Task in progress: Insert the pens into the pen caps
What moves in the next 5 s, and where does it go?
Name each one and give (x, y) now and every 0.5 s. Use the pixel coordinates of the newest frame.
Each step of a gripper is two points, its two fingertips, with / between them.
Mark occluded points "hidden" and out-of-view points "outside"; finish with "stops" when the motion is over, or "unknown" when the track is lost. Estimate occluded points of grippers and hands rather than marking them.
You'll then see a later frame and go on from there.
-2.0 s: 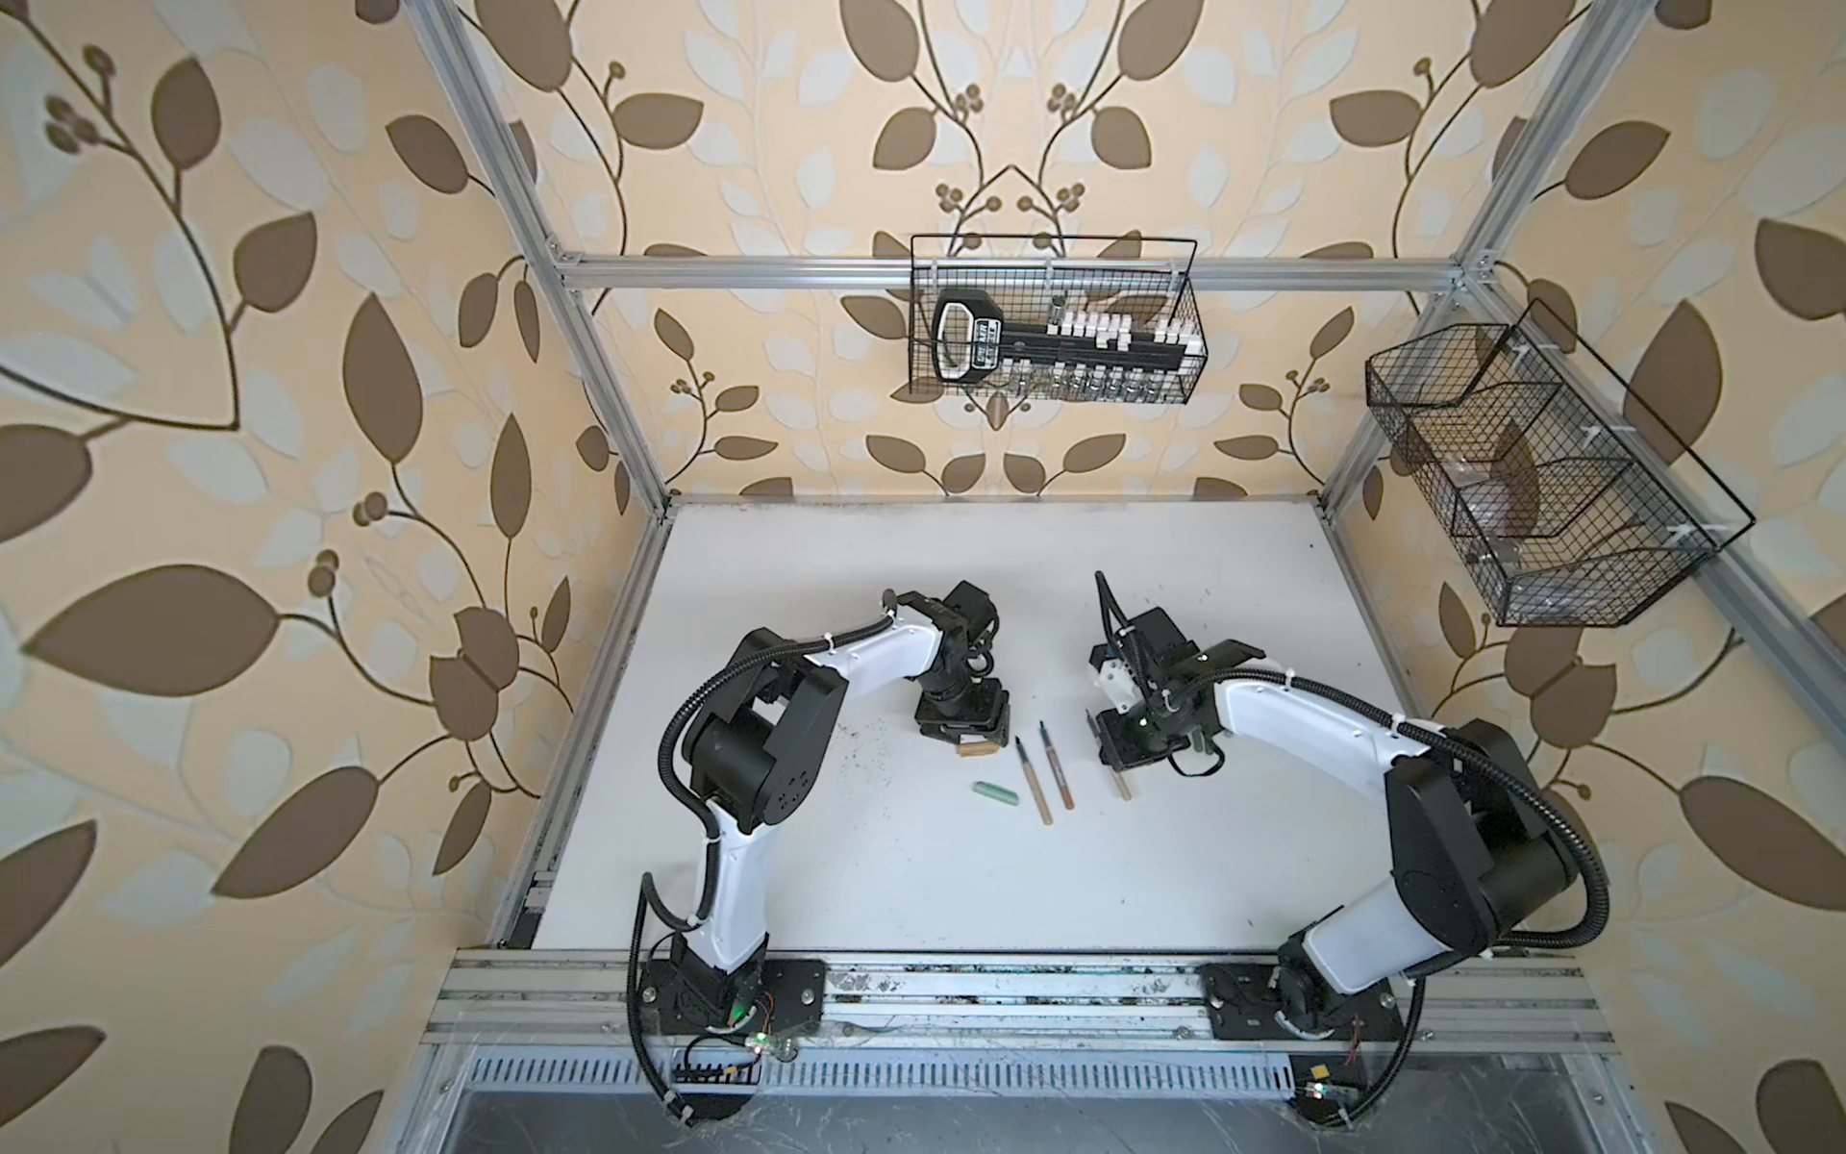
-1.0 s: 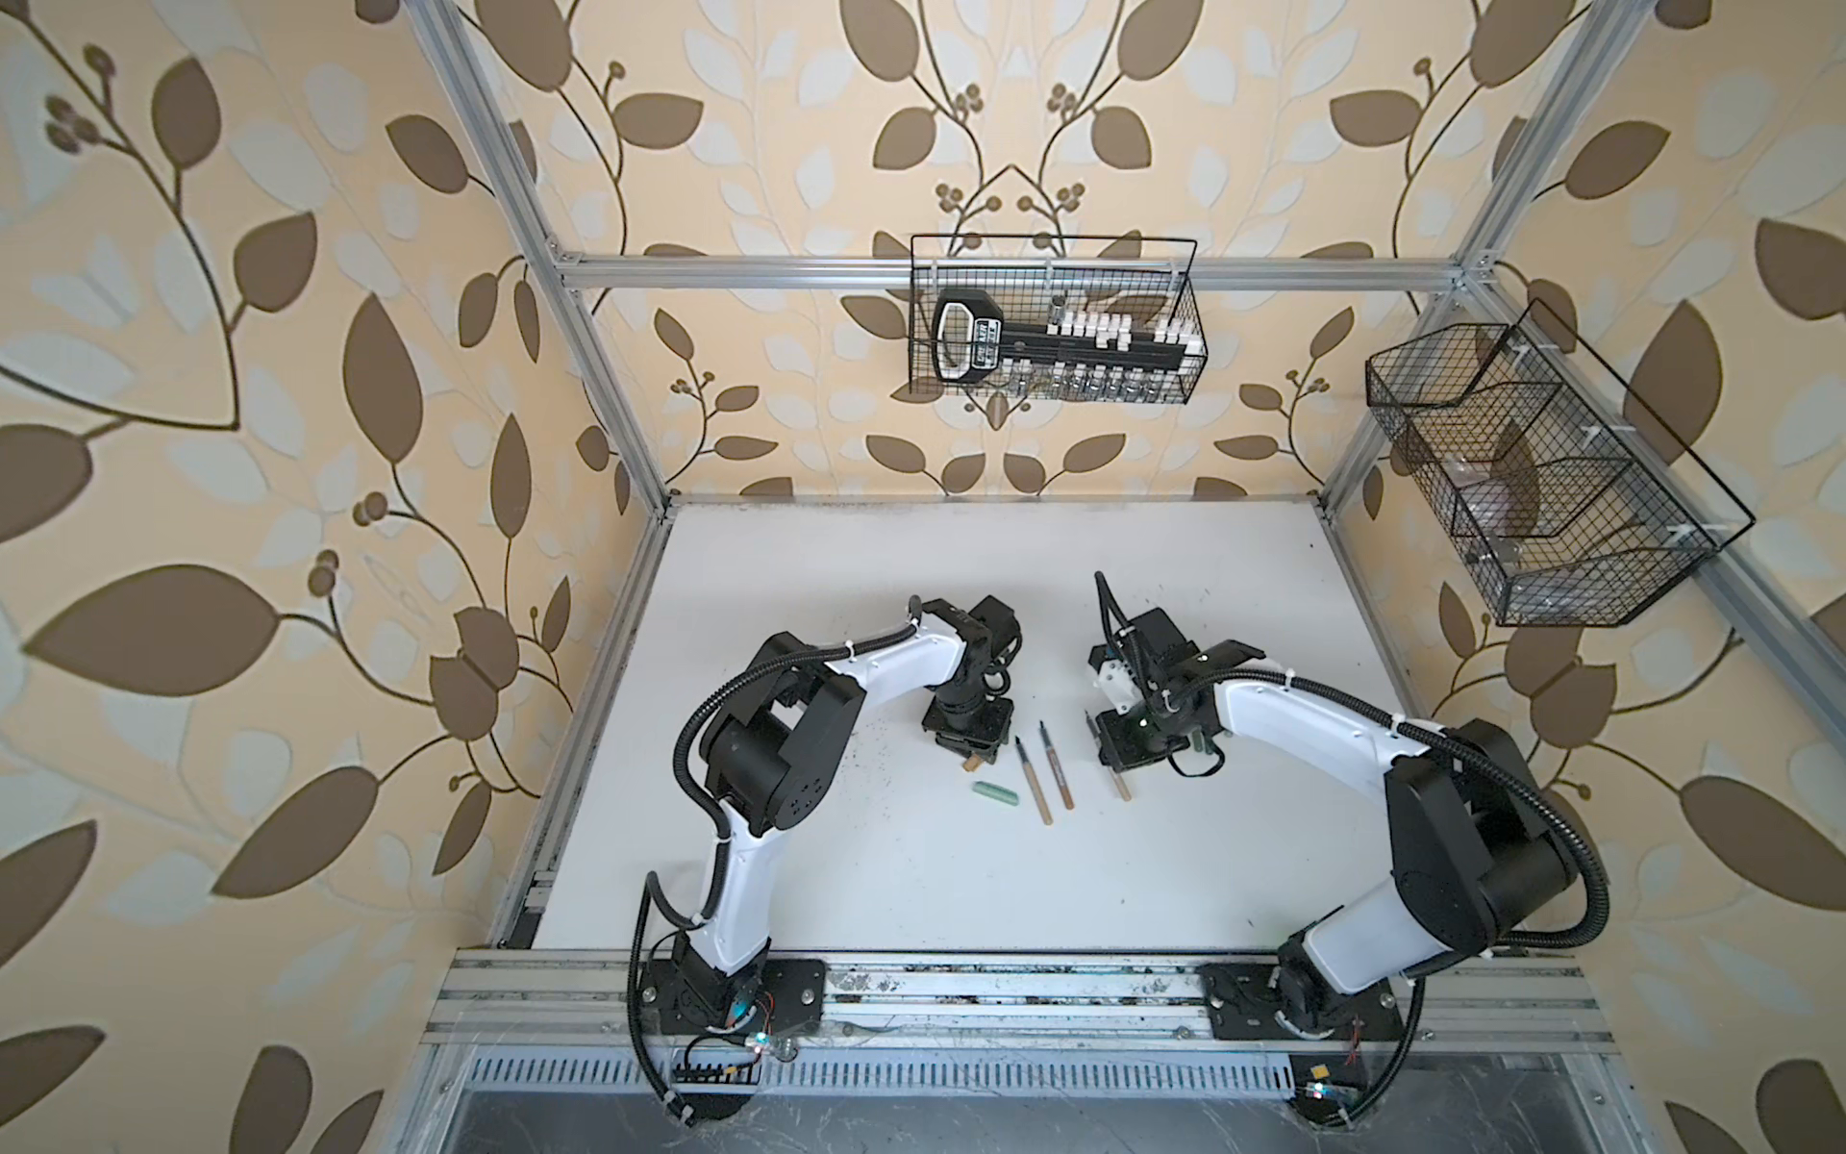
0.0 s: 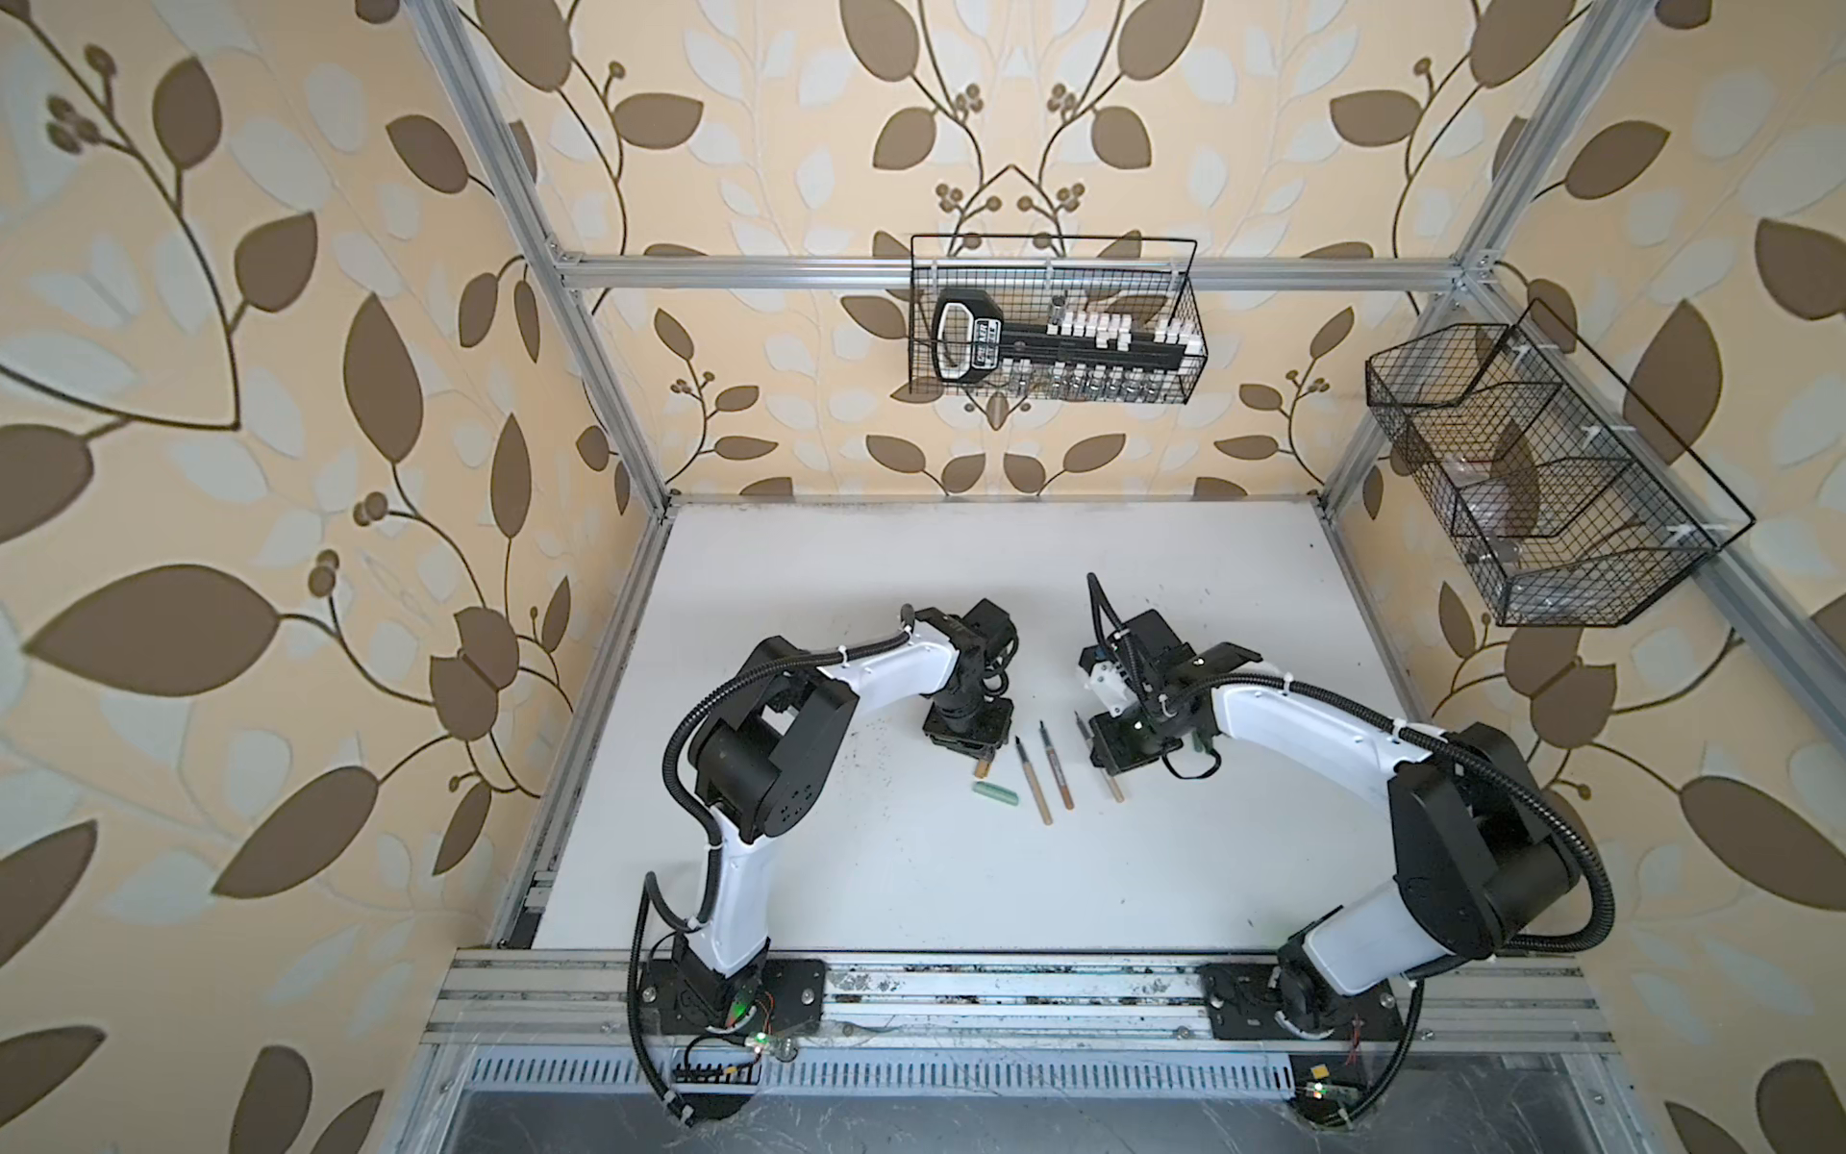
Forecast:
tan pen cap: (984, 762) (982, 739) (980, 689) (1005, 673) (1013, 669) stops
tan pen with grey tip: (1099, 759) (1069, 762) (1041, 759) (1039, 744) (1041, 735) stops
robot's left gripper: (984, 756)/(991, 758) (977, 732)/(984, 732) (980, 679)/(986, 677) (1004, 661)/(1009, 659) stops
robot's right gripper: (1095, 761)/(1098, 759) (1062, 766)/(1065, 764) (1037, 765)/(1039, 763) (1033, 750)/(1036, 749) (1038, 738)/(1041, 738) stops

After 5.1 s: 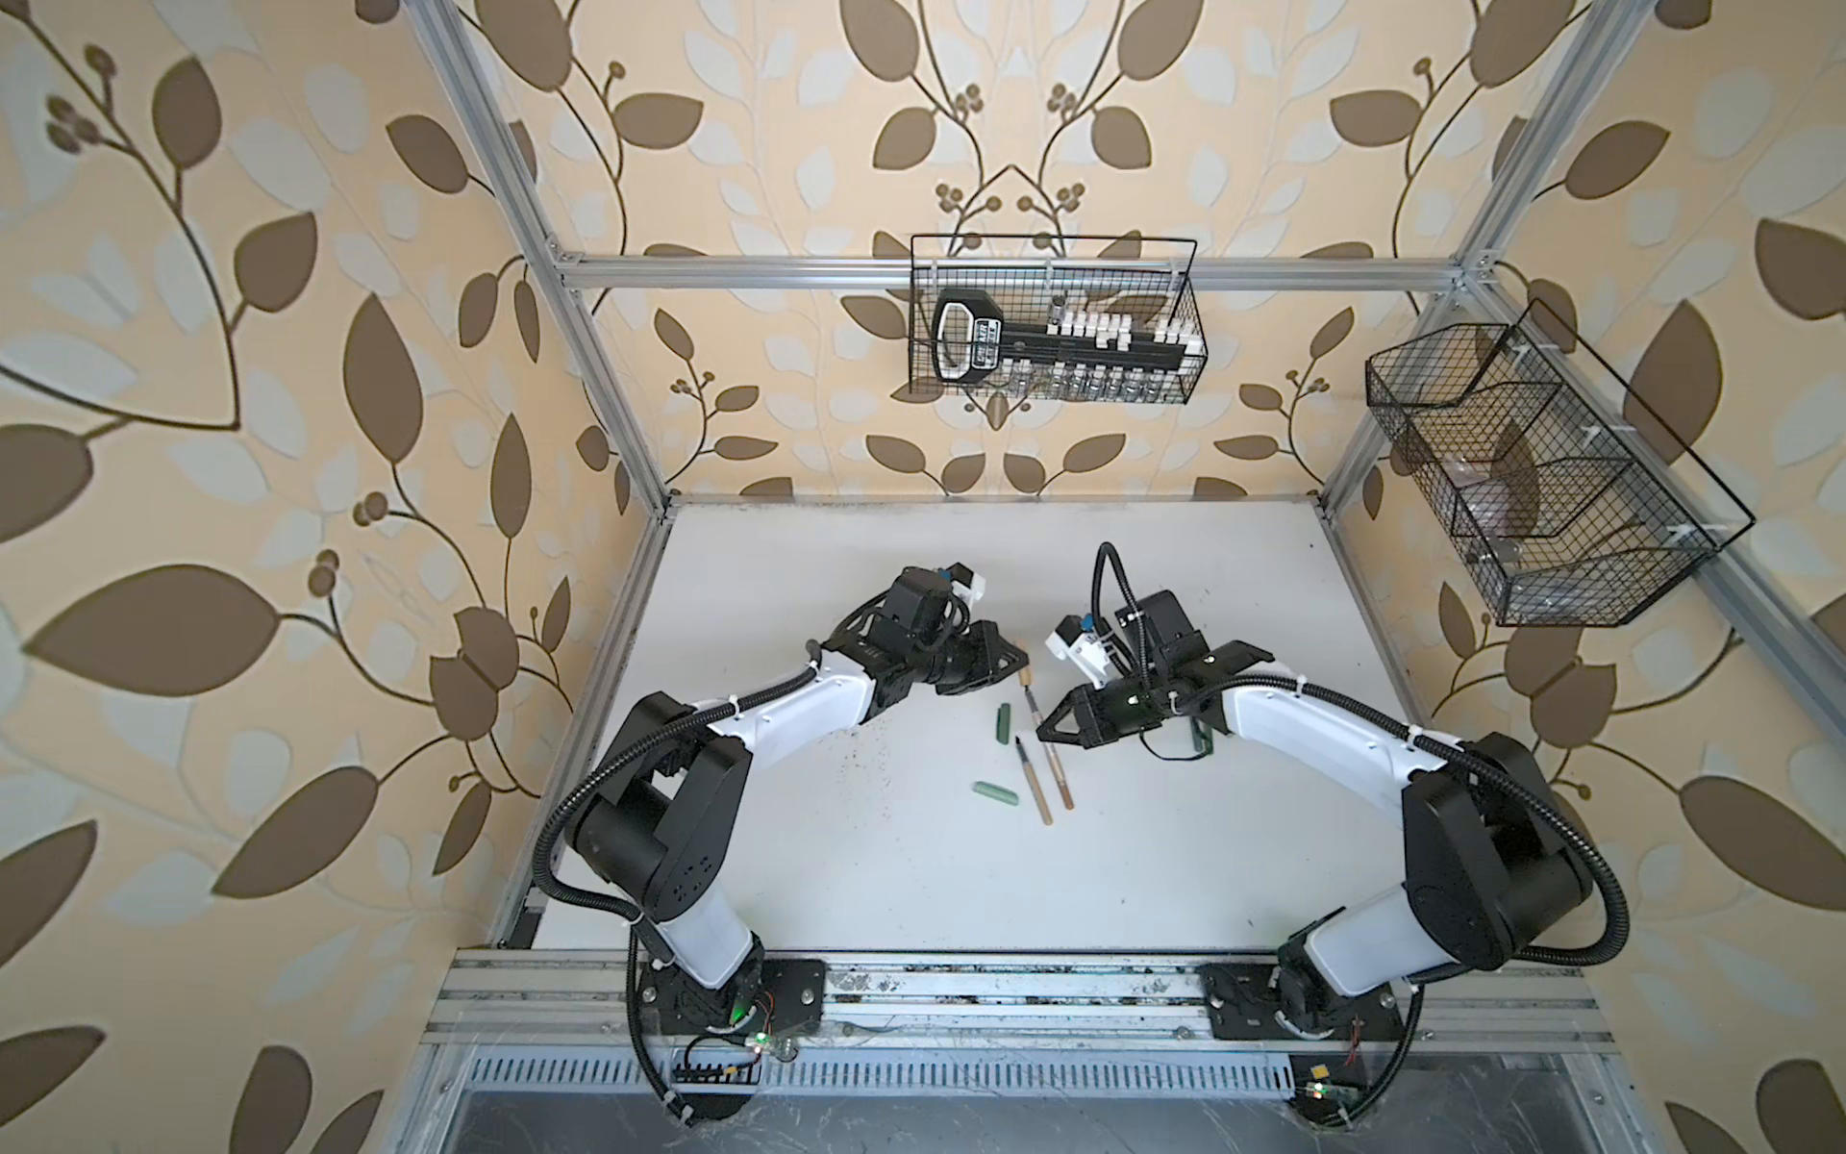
tan pen cap: (1024, 669) (1030, 675) (1041, 687) (1052, 684) (1061, 684) (1063, 691) (1062, 699) (1059, 703) hidden hidden hidden
tan pen with grey tip: (1044, 730) (1050, 730) (1053, 724) (1059, 721) (1065, 720) (1075, 710) (1088, 690) (1088, 687) (1092, 685) (1099, 682) (1106, 679)
robot's left gripper: (1021, 661)/(1025, 660) (1029, 664)/(1033, 662) (1040, 674)/(1045, 673) (1049, 674)/(1053, 673) (1061, 674)/(1066, 674) (1059, 757)/(1061, 758) (1036, 732)/(1051, 734) (996, 695)/(1045, 690) (1018, 701)/(1060, 698) (1045, 693)/(1075, 704) (1041, 699)/(1059, 711)
robot's right gripper: (1040, 734)/(1043, 733) (1044, 730)/(1047, 729) (1048, 719)/(1050, 719) (1054, 716)/(1056, 716) (1063, 712)/(1066, 712) (1083, 651)/(1084, 651) (1099, 643)/(1100, 643) (1091, 673)/(1113, 676) (1111, 652)/(1137, 658) (1128, 654)/(1154, 662) (1130, 653)/(1153, 661)

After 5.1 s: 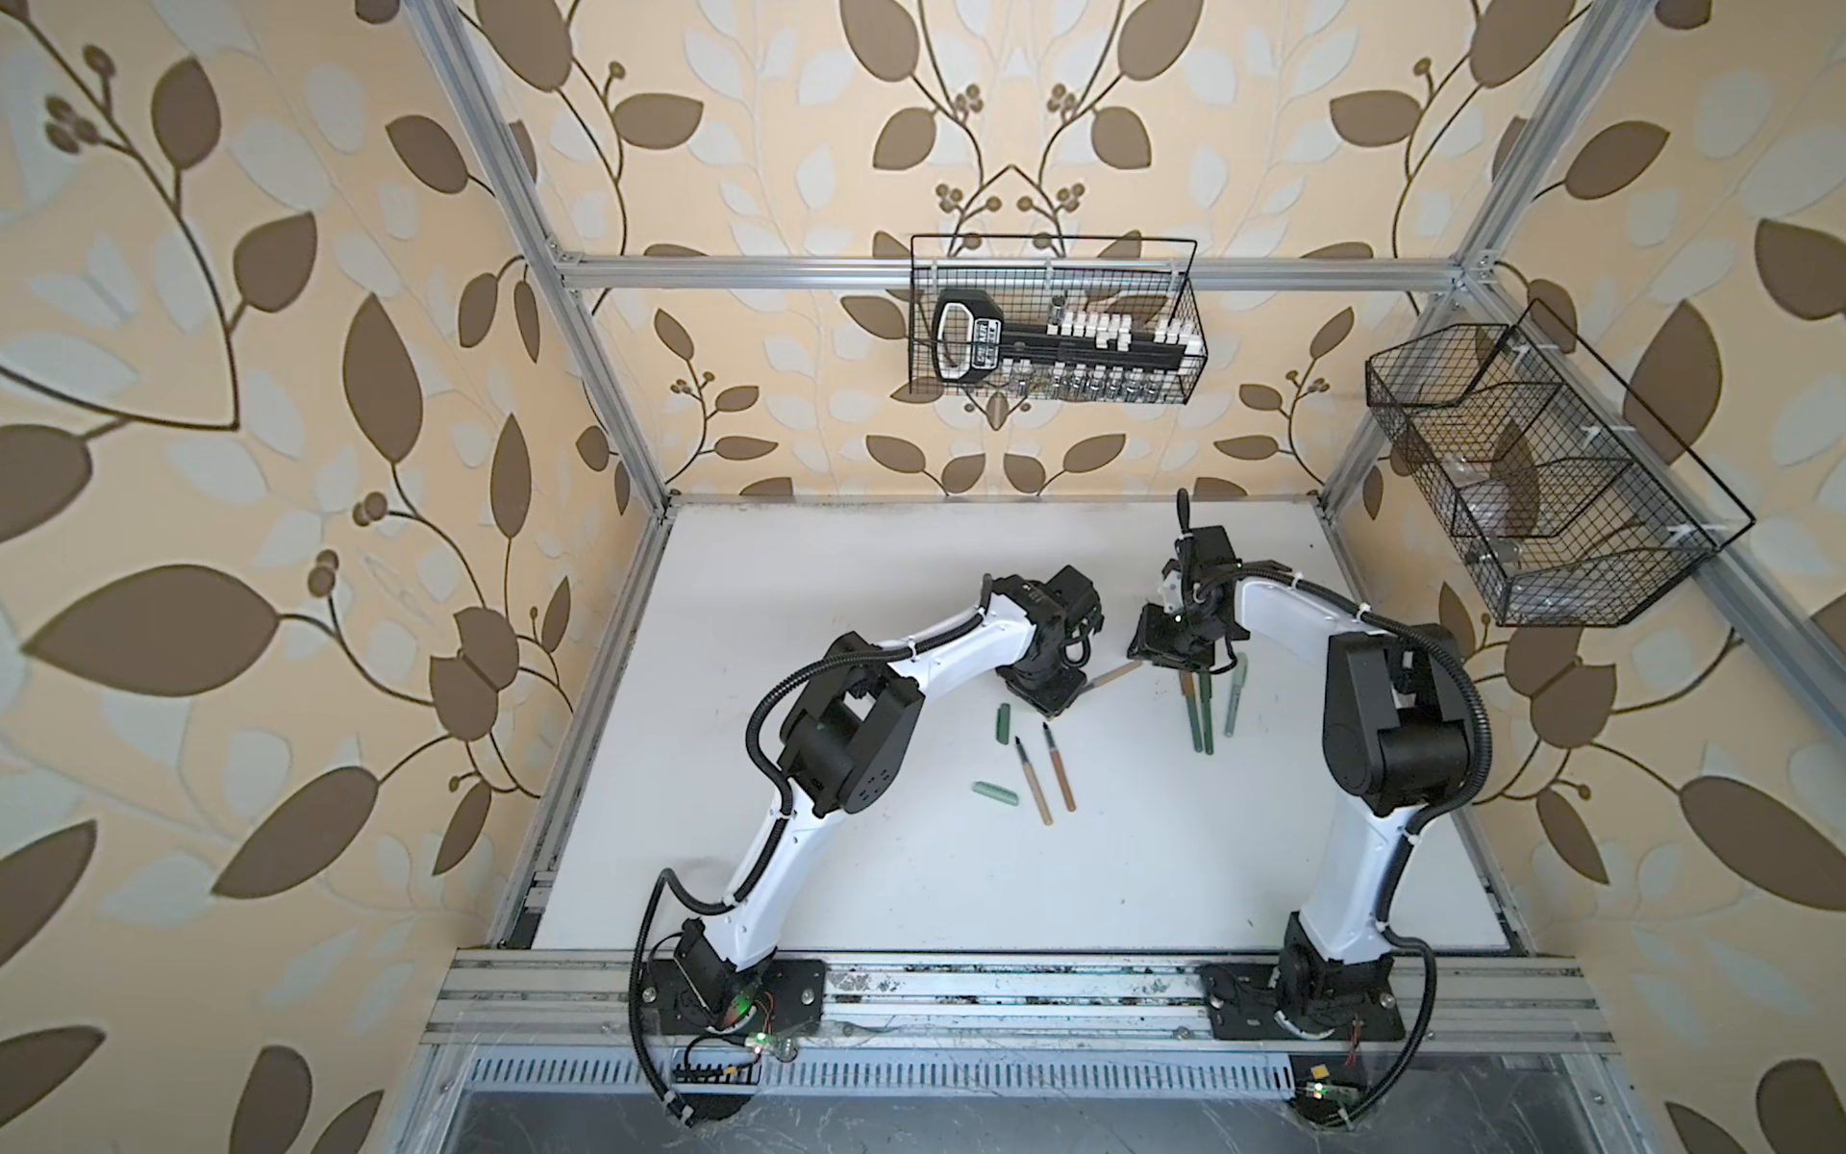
robot's left gripper: (1045, 701)/(1061, 713) (1056, 708)/(1065, 716) (1057, 709)/(1065, 715) (1058, 710)/(1064, 716) (1060, 706)/(1066, 712) (1068, 702)/(1073, 707) (1076, 697)/(1081, 701) stops
robot's right gripper: (1130, 653)/(1153, 661) (1130, 652)/(1153, 659) (1129, 653)/(1147, 659) (1118, 654)/(1129, 657) (1113, 662)/(1120, 664) (1121, 660)/(1130, 663) (1137, 645)/(1157, 653) (1129, 630)/(1146, 639) (1123, 615)/(1135, 622) (1110, 628)/(1118, 632) (1102, 633)/(1109, 637)

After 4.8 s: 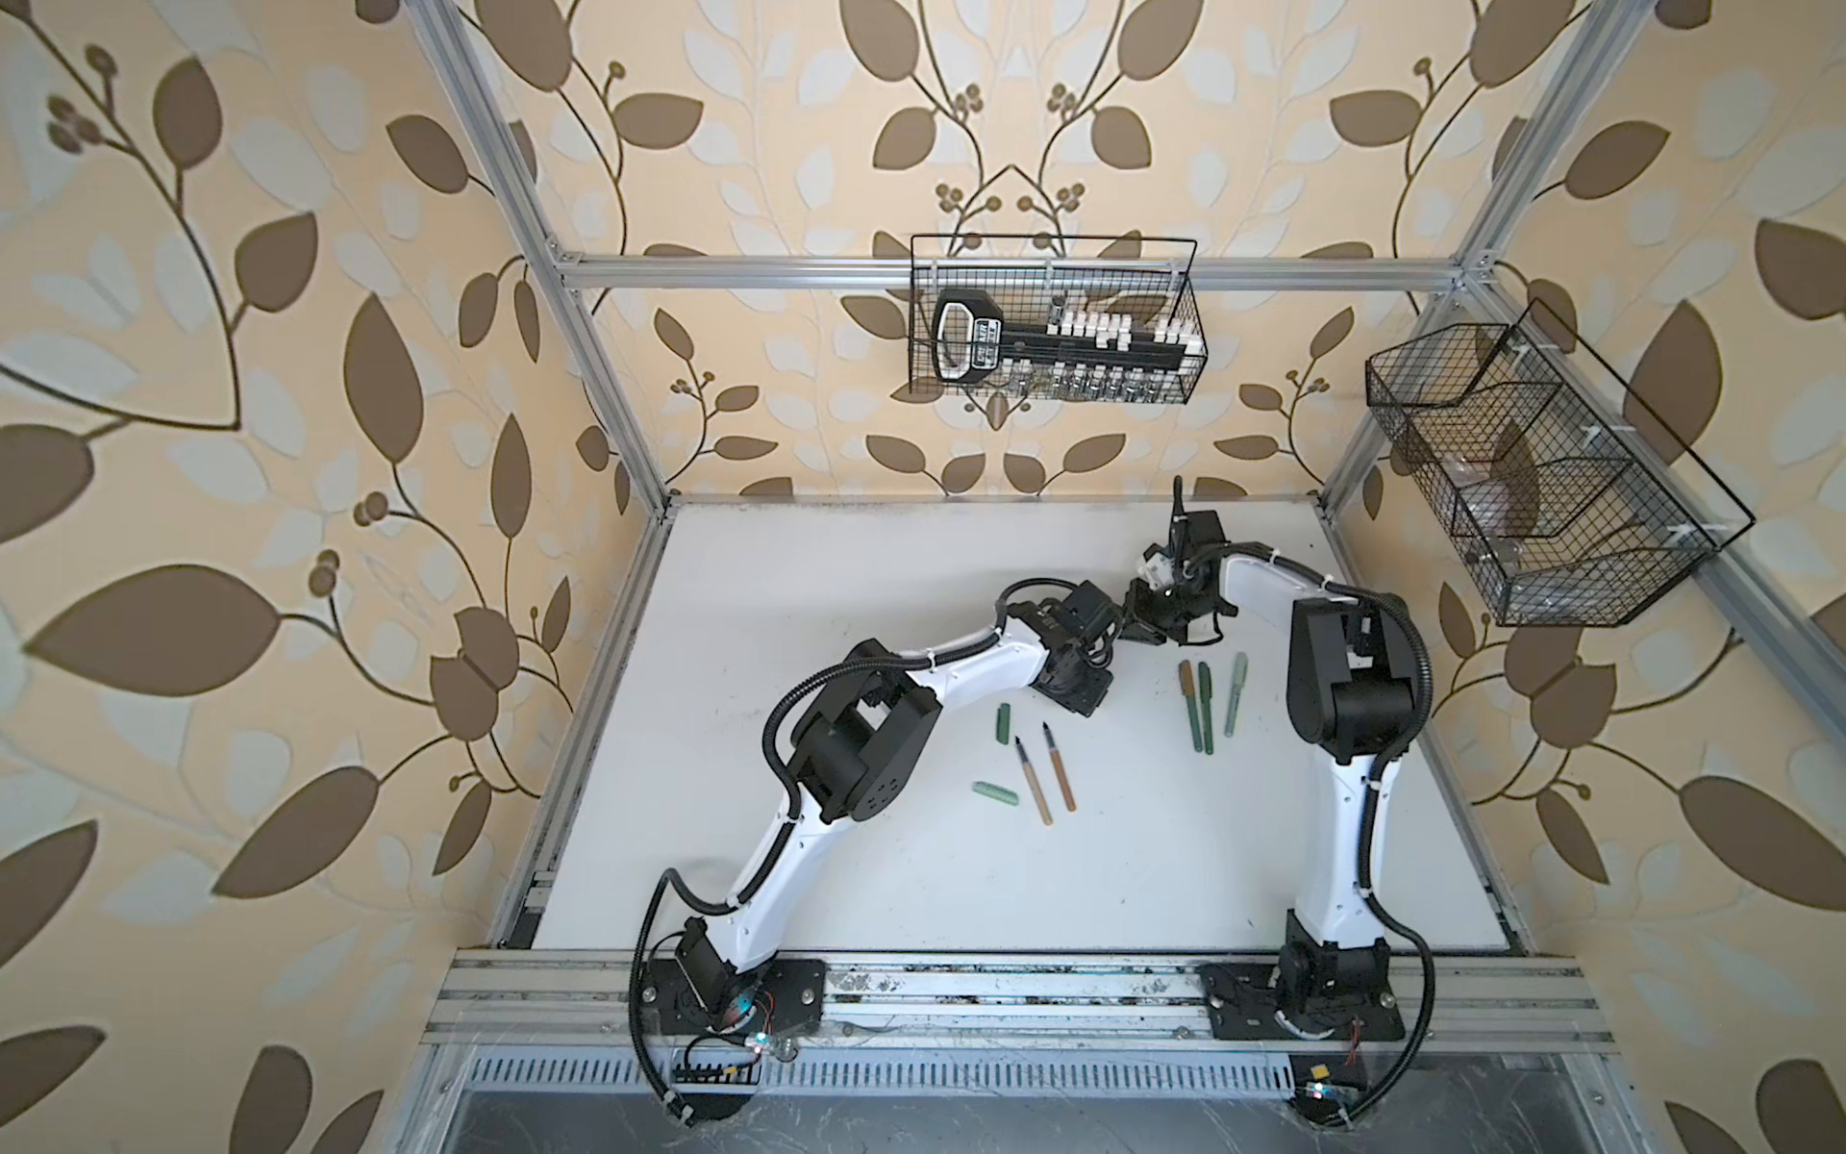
robot's left gripper: (1081, 694)/(1087, 697) (1078, 686)/(1084, 688) (1074, 680)/(1080, 682) (1059, 676)/(1065, 678) (1039, 693)/(1044, 695) (958, 722)/(964, 724) (936, 694)/(1004, 708) (915, 661)/(986, 665) (872, 666)/(945, 664) stops
robot's right gripper: (1108, 631)/(1115, 635) (1108, 633)/(1116, 638) (1122, 607)/(1132, 614) (1113, 585)/(1131, 597) (1120, 590)/(1145, 600) (1109, 601)/(1136, 610) (1195, 631)/(1233, 647) (1248, 729)/(1324, 772) (1329, 797)/(1407, 859) (1384, 844)/(1441, 923) (1427, 856)/(1465, 942)

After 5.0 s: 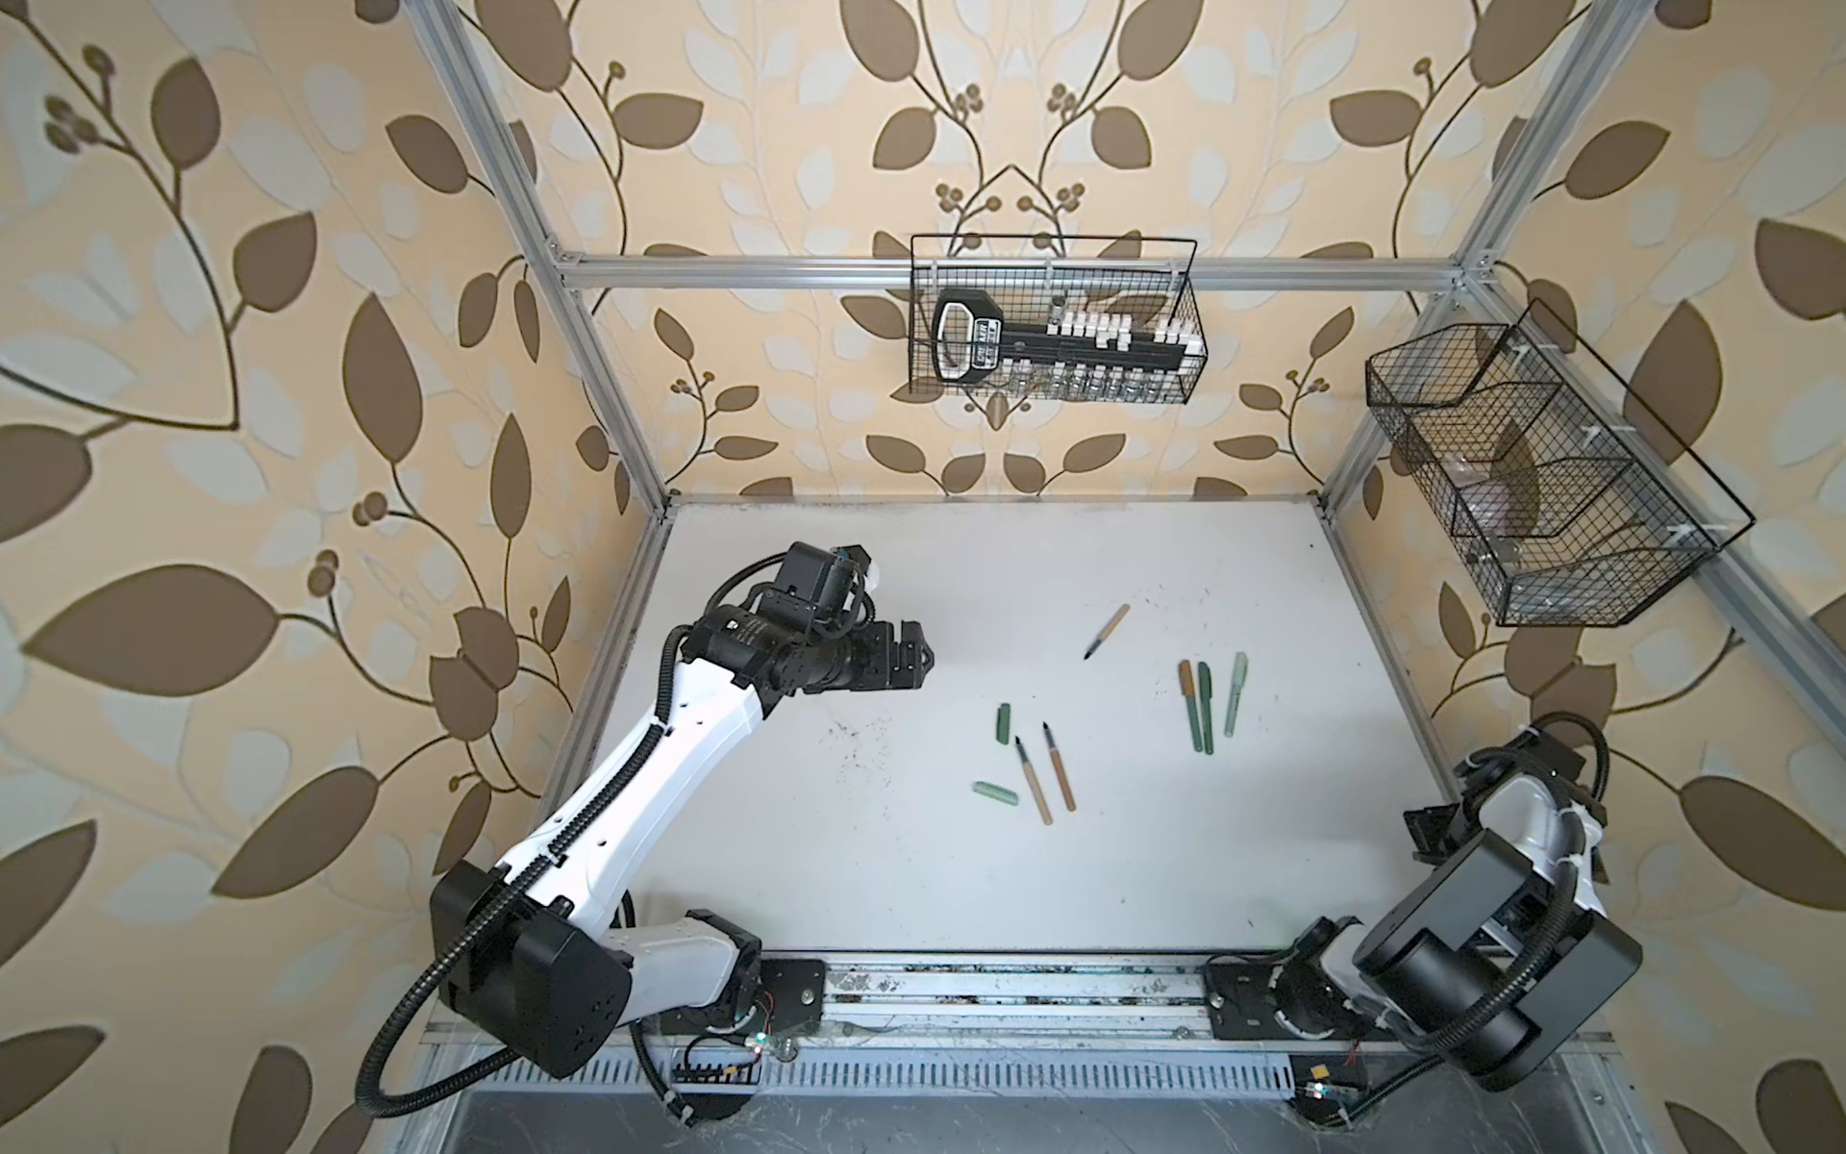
tan pen cap: hidden hidden hidden hidden (1416, 863) (1384, 837) (1318, 790) (1286, 773) (1301, 773) (1267, 761) (1233, 749)
robot's right gripper: (1427, 856)/(1465, 942) (1399, 844)/(1437, 923) (1352, 804)/(1400, 875) (1396, 837)/(1429, 914) (1423, 857)/(1441, 907) (1387, 828)/(1403, 856) (1301, 775)/(1320, 797) (1253, 761)/(1274, 780) (1289, 751)/(1323, 786) (1298, 763)/(1313, 778) (1252, 749)/(1260, 756)

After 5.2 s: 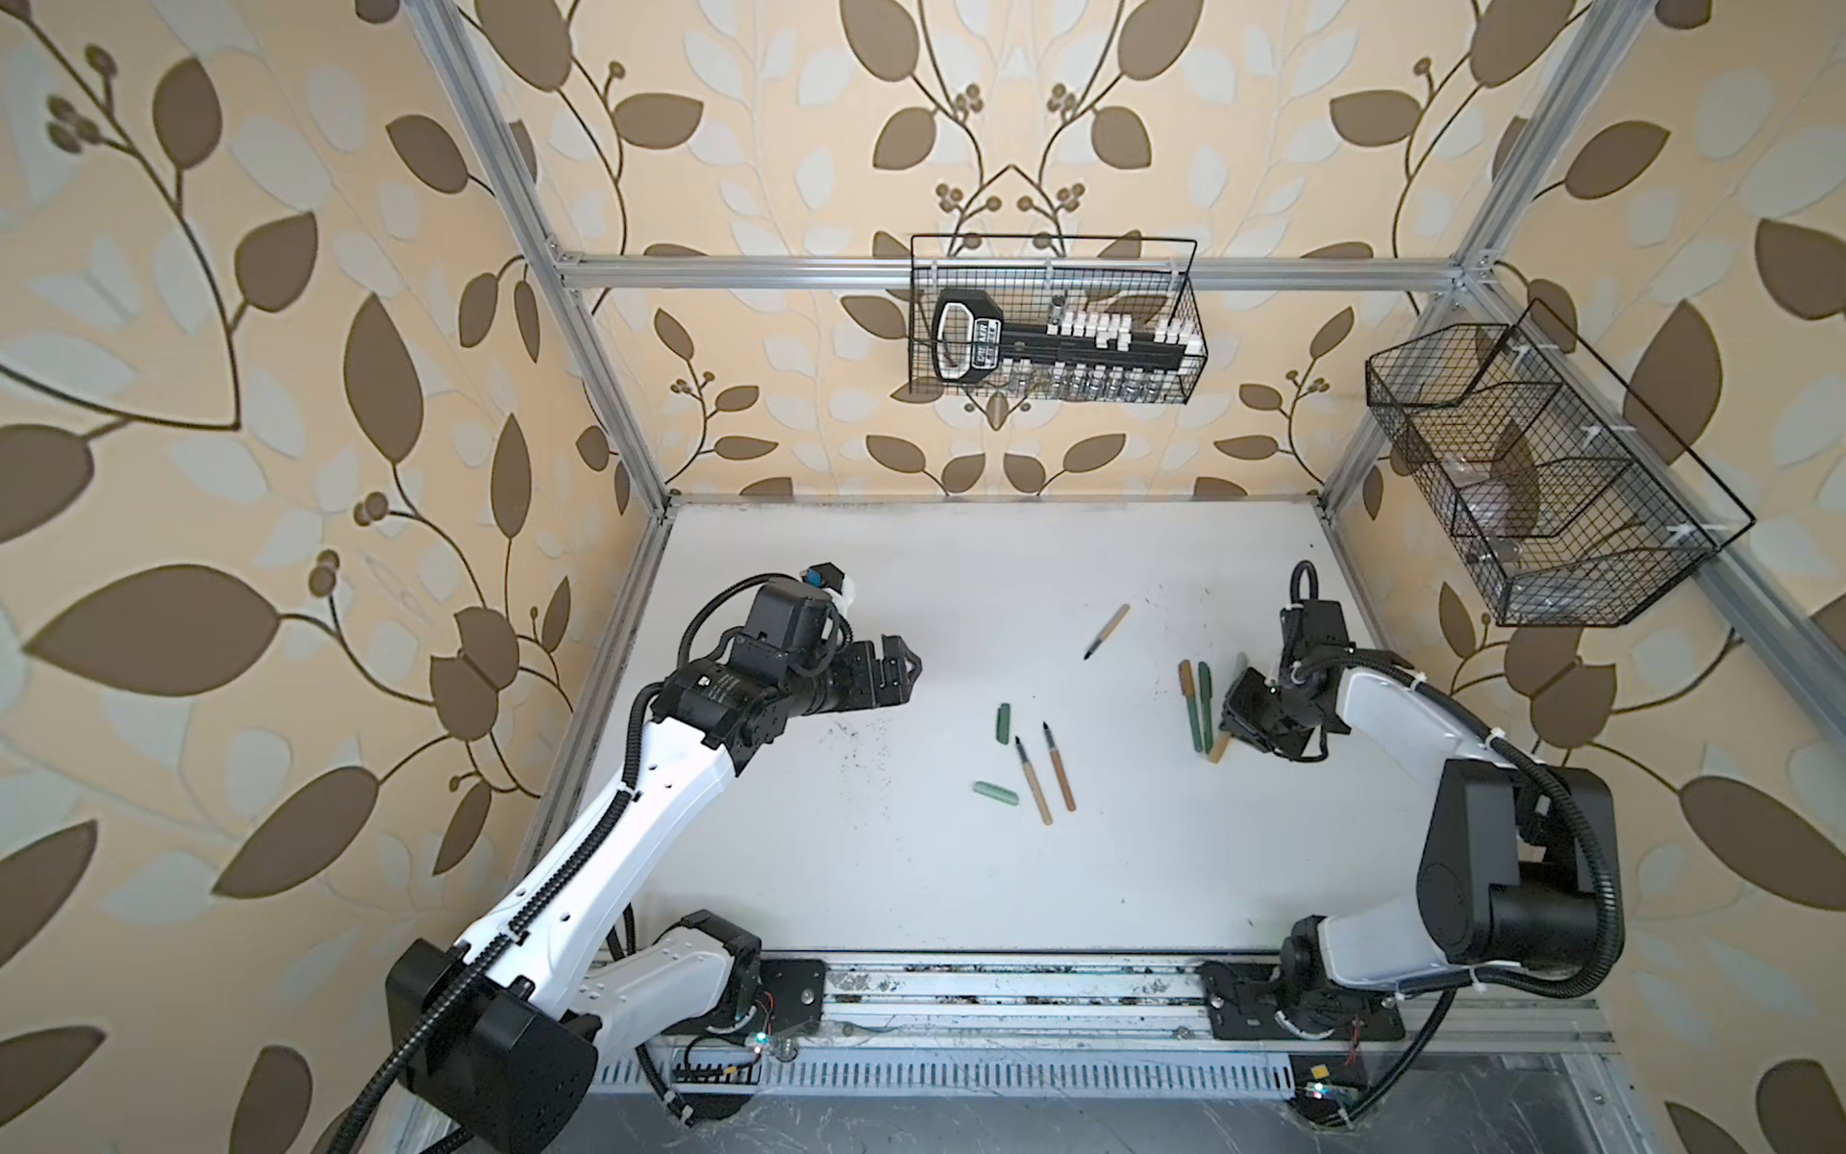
tan pen cap: (1220, 744) (1070, 698) (1010, 649) (1007, 640) (1007, 640) (1001, 669) stops
tan pen with grey tip: (1108, 629) hidden (1108, 629) (1108, 629) (1108, 629) (1108, 629) (1108, 629) (1108, 629) (1111, 640) (1127, 692) (1136, 724)
robot's right gripper: (1221, 726)/(1230, 732) (1057, 677)/(1066, 679) (1010, 641)/(1021, 644) (1000, 596)/(1025, 607) (973, 603)/(999, 617) (991, 680)/(1018, 690) (1041, 629)/(1072, 639) (1084, 565)/(1116, 578) (1090, 603)/(1122, 614) (1102, 673)/(1140, 678) (1132, 715)/(1185, 710)

